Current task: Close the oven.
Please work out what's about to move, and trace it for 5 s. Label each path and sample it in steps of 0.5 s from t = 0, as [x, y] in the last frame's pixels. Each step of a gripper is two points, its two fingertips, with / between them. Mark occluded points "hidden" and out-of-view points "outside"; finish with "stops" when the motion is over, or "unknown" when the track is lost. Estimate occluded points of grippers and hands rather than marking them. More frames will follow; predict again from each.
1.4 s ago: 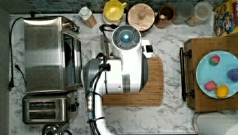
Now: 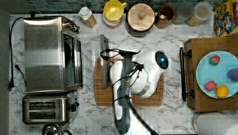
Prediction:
gripper: [116, 72]/[113, 72] [125, 76]/[123, 75] [122, 70]/[120, 70] [113, 64]/[111, 64] [110, 64]/[108, 64] [111, 64]/[109, 64] [111, 63]/[109, 63] [110, 63]/[108, 63] [109, 62]/[106, 63] [88, 61]/[85, 62] [71, 77]/[68, 78]

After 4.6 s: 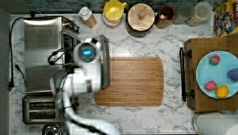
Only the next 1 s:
gripper: [85, 63]/[82, 64] [71, 78]/[68, 79] [75, 73]/[72, 73]

